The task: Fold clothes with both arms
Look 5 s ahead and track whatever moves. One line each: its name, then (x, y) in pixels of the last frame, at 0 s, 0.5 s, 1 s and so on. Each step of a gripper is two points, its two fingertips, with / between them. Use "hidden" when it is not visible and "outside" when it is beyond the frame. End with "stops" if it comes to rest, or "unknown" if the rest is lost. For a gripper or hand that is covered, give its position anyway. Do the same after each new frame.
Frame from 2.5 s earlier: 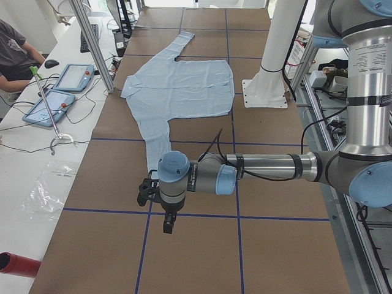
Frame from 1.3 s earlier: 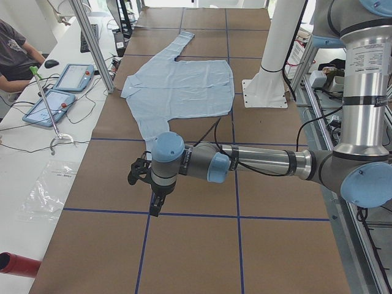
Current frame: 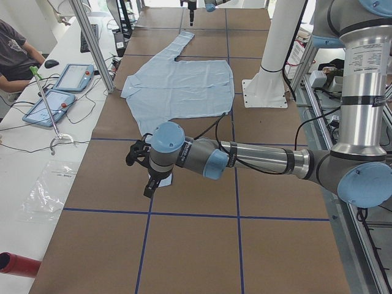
robot's right gripper: (192, 27)/(192, 23) (190, 32)/(190, 27) (190, 34)/(190, 29) (190, 35)/(190, 31) (190, 35)/(189, 32) stops

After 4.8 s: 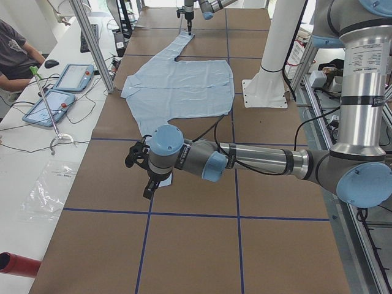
robot's left gripper: (150, 194)/(161, 174) (150, 194)/(161, 174) (150, 194)/(161, 174) (150, 195)/(161, 174) (150, 197)/(161, 176) (149, 199)/(160, 178) (149, 200)/(160, 180) (149, 200)/(159, 180) (145, 207)/(156, 186) (146, 196)/(152, 176) (153, 187)/(153, 170)
robot's right gripper: (190, 36)/(190, 33) (190, 35)/(190, 35) (188, 31)/(188, 31) (178, 27)/(178, 27) (167, 41)/(167, 41) (164, 59)/(164, 59) (163, 78)/(163, 78) (160, 93)/(159, 90) (163, 97)/(162, 89) (166, 88)/(166, 79) (169, 69)/(169, 60)

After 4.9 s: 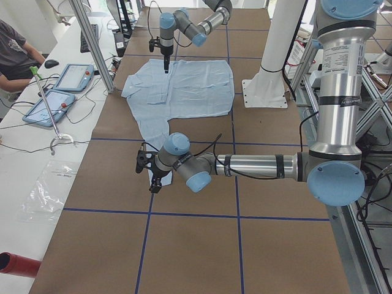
light blue long-sleeved shirt: (175, 99) (175, 99) (175, 99) (175, 99) (175, 99) (175, 99) (175, 98) (176, 96) (177, 94) (178, 90) (179, 88)
robot's left gripper: (151, 189)/(153, 171) (162, 182)/(160, 167) (165, 185)/(163, 172) (167, 187)/(165, 175) (167, 187)/(165, 178) (166, 186)/(165, 180) (165, 179)/(165, 178) (161, 149)/(161, 149) (154, 102)/(153, 102) (149, 64)/(149, 63) (149, 52)/(149, 51)
robot's right gripper: (167, 73)/(168, 64) (173, 51)/(172, 43) (177, 45)/(175, 38) (177, 45)/(176, 38) (177, 45)/(176, 38) (177, 45)/(176, 38) (178, 45)/(176, 38) (181, 43)/(180, 36) (187, 37)/(186, 30) (191, 31)/(189, 25) (191, 31)/(189, 25)

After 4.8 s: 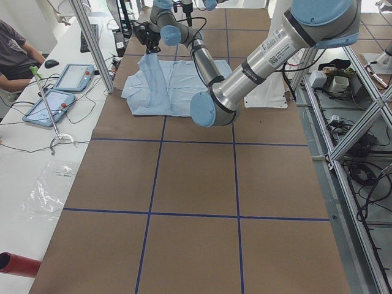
robot's left gripper: (148, 54)/(148, 53) (152, 55)/(152, 55) (162, 61)/(162, 61) (173, 67)/(172, 67) (178, 67)/(174, 58) (180, 75)/(176, 63) (185, 86)/(184, 73) (190, 92)/(190, 79) stops
robot's right gripper: (191, 31)/(190, 25) (190, 31)/(189, 25) (190, 31)/(189, 25) (190, 32)/(189, 25) (189, 32)/(187, 25) (187, 35)/(187, 29) (198, 48)/(199, 42) (214, 55)/(214, 49) (219, 62)/(218, 56) (221, 65)/(220, 58) (223, 65)/(222, 60)

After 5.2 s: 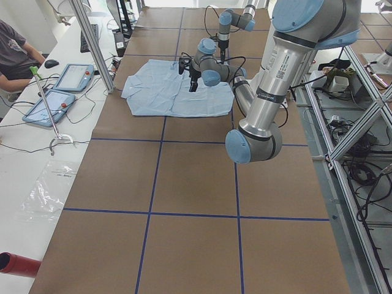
robot's left gripper: (190, 91)/(190, 78) (190, 91)/(190, 78) (190, 93)/(190, 80) (198, 107)/(196, 94) (214, 115)/(211, 104) (220, 115)/(218, 107) (222, 115)/(220, 108) (225, 115)/(223, 109) (225, 116)/(224, 110) (225, 115)/(224, 112) (224, 110)/(224, 110)
robot's right gripper: (223, 65)/(222, 61) (222, 64)/(222, 62) (222, 62)/(222, 62) (220, 61)/(220, 61) (220, 61)/(220, 61) (220, 60)/(220, 60) (219, 60)/(219, 60) (219, 60)/(219, 60) (219, 60)/(219, 60) stops

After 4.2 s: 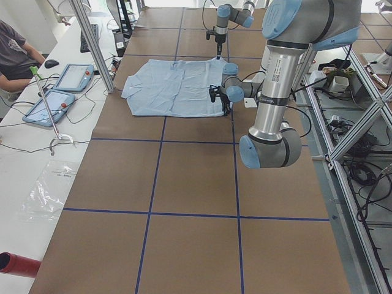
light blue long-sleeved shirt: (180, 89) (179, 89) (178, 88) (177, 88) (174, 88) (170, 87) (164, 87) (159, 87) stops
robot's left gripper: (225, 116)/(224, 111) (225, 111)/(225, 111) (223, 111)/(223, 111) (218, 111)/(218, 111) (214, 106)/(214, 106) (198, 98)/(198, 98) (179, 95)/(179, 95) (158, 96)/(158, 96) (144, 100)/(144, 100) (141, 102)/(141, 102) (139, 107)/(139, 107)
robot's right gripper: (218, 60)/(218, 60) (218, 59)/(218, 59) (215, 57)/(215, 57) (212, 54)/(212, 54) (209, 53)/(209, 53) (197, 47)/(197, 47) (177, 42)/(177, 42) (165, 44)/(165, 44) (159, 49)/(159, 49) (154, 51)/(154, 51) (151, 53)/(151, 53)

